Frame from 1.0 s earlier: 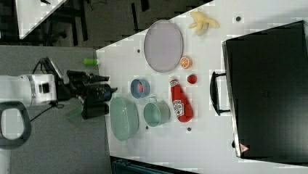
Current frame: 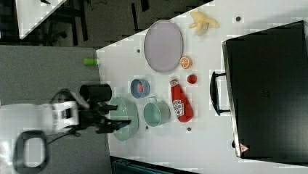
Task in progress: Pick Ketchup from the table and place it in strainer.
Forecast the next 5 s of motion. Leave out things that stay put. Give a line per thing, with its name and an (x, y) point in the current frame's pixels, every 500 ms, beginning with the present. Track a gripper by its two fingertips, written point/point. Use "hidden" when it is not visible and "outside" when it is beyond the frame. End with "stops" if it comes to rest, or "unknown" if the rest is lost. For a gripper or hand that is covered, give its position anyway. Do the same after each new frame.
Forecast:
red ketchup bottle: (181, 102) (181, 102) (181, 102) (181, 102) (182, 102) (170, 101) (152, 101) (125, 100) (104, 105) (101, 121) (109, 124)
black robot gripper: (131, 122)/(118, 107) (148, 112)/(138, 104) (165, 102)/(159, 101) (181, 103)/(176, 101) (187, 101)/(183, 100) (177, 100)/(172, 99) (159, 100)/(153, 98) (132, 98)/(125, 97) (110, 105)/(103, 104) (106, 122)/(99, 122) (111, 124)/(106, 125)

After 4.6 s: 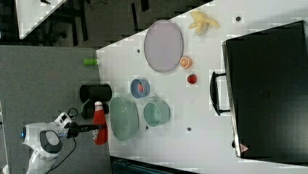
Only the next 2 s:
red ketchup bottle: (100, 125) (112, 123) (124, 122) stops
black robot gripper: (104, 126)/(99, 126) (113, 124)/(108, 124) (122, 120)/(117, 121) (122, 111)/(114, 103) (123, 101)/(111, 85)

